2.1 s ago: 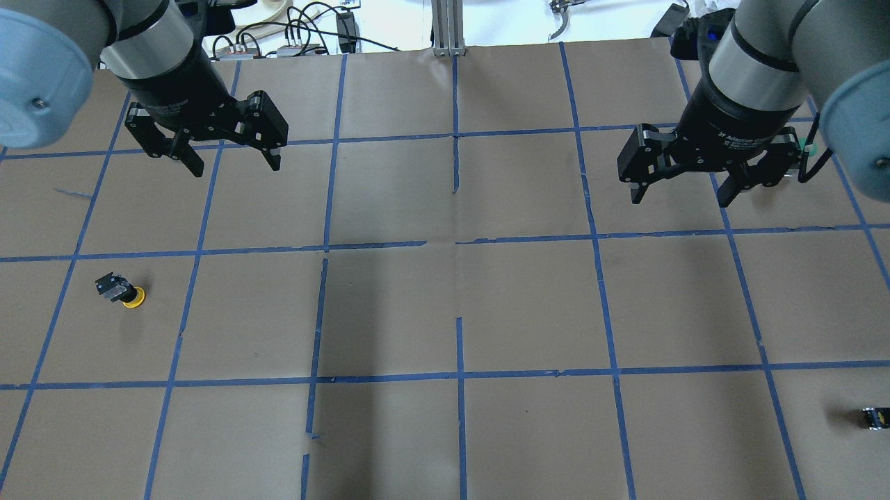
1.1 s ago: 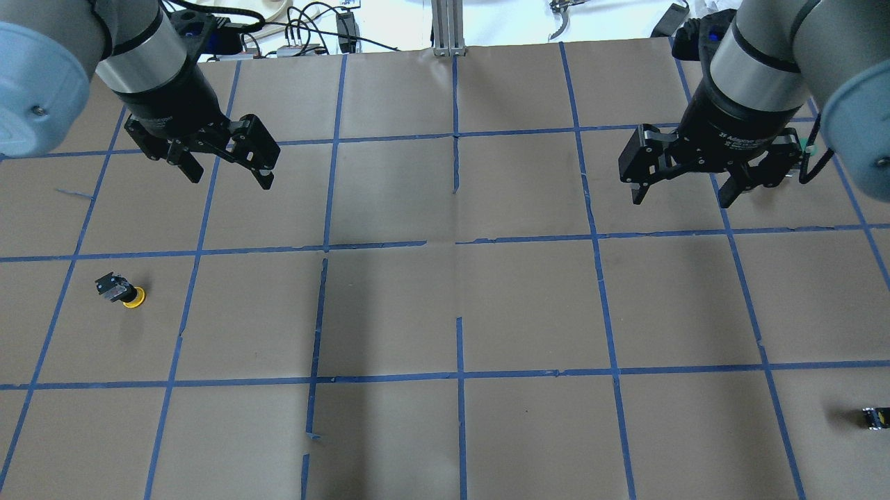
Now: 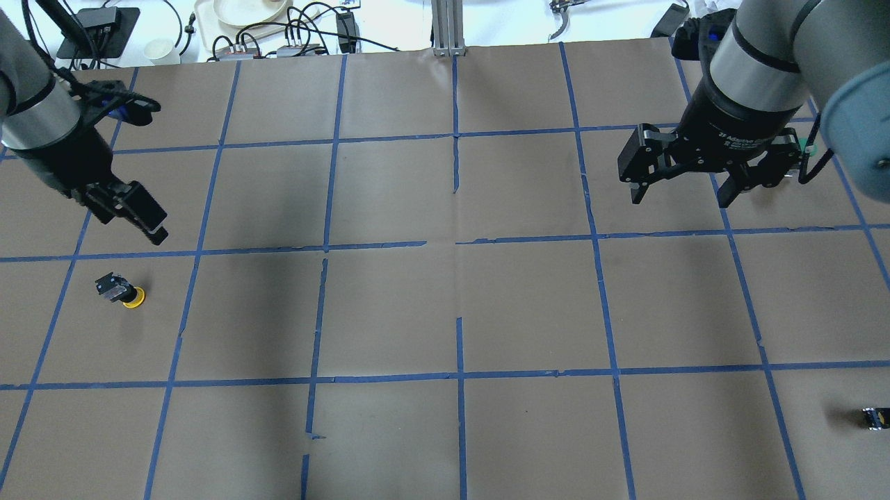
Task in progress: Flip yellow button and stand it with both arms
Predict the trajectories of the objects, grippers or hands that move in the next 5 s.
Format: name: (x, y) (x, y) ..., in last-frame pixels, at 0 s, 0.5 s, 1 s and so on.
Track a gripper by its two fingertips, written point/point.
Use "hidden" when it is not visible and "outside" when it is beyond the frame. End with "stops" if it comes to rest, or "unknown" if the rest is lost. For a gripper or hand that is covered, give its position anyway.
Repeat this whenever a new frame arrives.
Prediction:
yellow push button: (121, 290) (121, 290) (121, 290) (121, 290) (122, 292) (126, 293) (173, 280) (267, 255) (344, 222) (406, 180) (434, 147)
robot's left gripper: (97, 233)/(140, 254) (80, 256)/(113, 284) (83, 271)/(103, 304) (100, 268)/(115, 303) (111, 271)/(122, 301) (119, 279)/(124, 292) (160, 261)/(165, 274) (245, 248)/(255, 251) (327, 214)/(334, 205) (392, 172)/(395, 155) (422, 146)/(422, 125)
robot's right gripper: (638, 197)/(719, 200) (638, 197)/(718, 200) (638, 196)/(718, 200) (638, 197)/(719, 200) (640, 196)/(720, 200) (642, 196)/(722, 201) (640, 197)/(719, 201) (629, 181)/(702, 194) (588, 142)/(646, 182) (547, 110)/(588, 174) (516, 75)/(539, 153)

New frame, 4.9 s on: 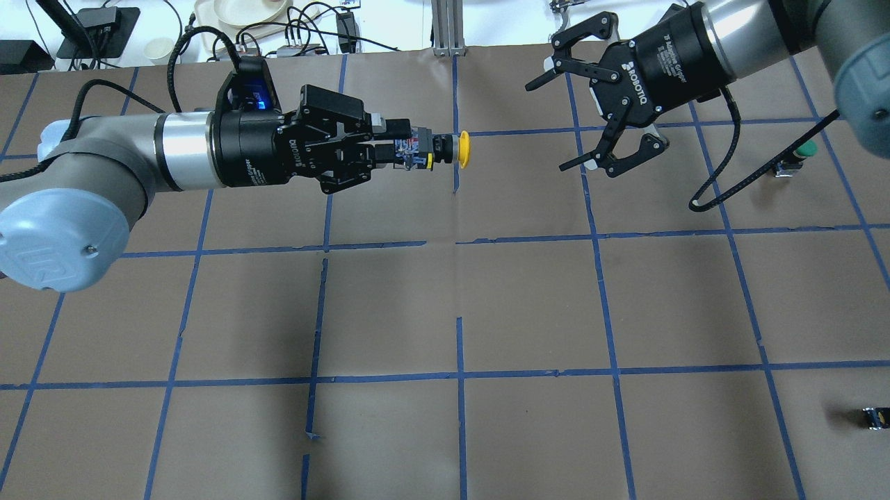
yellow push button: (431, 149) (444, 142) (444, 136) (444, 133) (444, 134) (444, 134) (452, 135) (497, 143) (542, 151) (594, 162) (722, 211)
robot's left gripper: (418, 148)/(418, 127) (425, 144)/(425, 122) (426, 143)/(425, 121) (425, 138)/(423, 115) (425, 138)/(424, 115) (425, 138)/(424, 116) (425, 138)/(424, 115) (420, 149)/(417, 102) (397, 184)/(407, 139) (309, 204)/(346, 178) (228, 185)/(288, 181)
robot's right gripper: (522, 82)/(549, 158) (502, 75)/(518, 155) (472, 101)/(488, 178) (461, 108)/(478, 182) (463, 102)/(479, 174) (462, 111)/(475, 170) (461, 123)/(468, 157) (465, 120)/(472, 155) (523, 90)/(528, 124) (611, 149)/(625, 175) (719, 188)/(743, 201)

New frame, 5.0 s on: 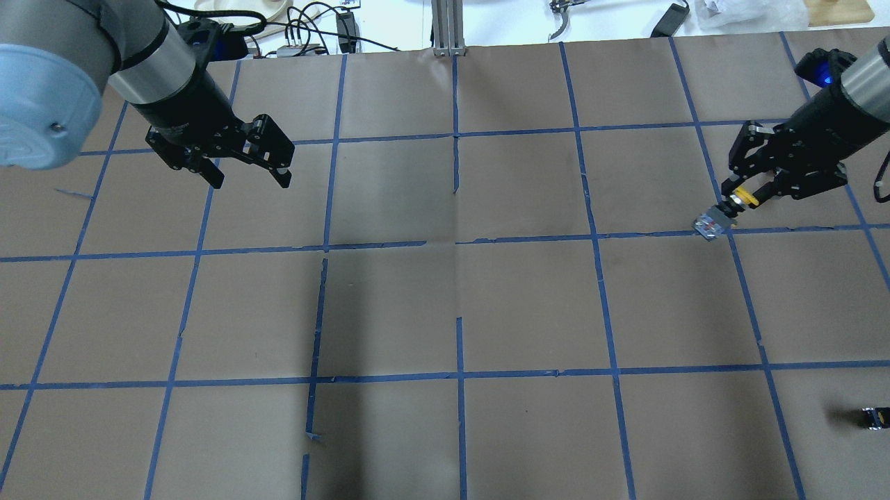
yellow push button: (726, 212) (791, 224) (826, 235) (825, 239) (822, 244) (826, 249) (832, 254) (837, 258) stops
robot's left gripper: (226, 184)/(287, 182) (199, 176)/(266, 182) (192, 175)/(259, 173) (192, 176)/(260, 171) stops
robot's right gripper: (723, 189)/(747, 201) (792, 198)/(817, 196) (828, 216)/(850, 208) (826, 222)/(847, 211) (822, 227)/(843, 217) (823, 234)/(844, 224) (831, 242)/(866, 228) (830, 242)/(884, 223) (818, 205)/(877, 201) (716, 171)/(783, 175) (631, 174)/(707, 182)

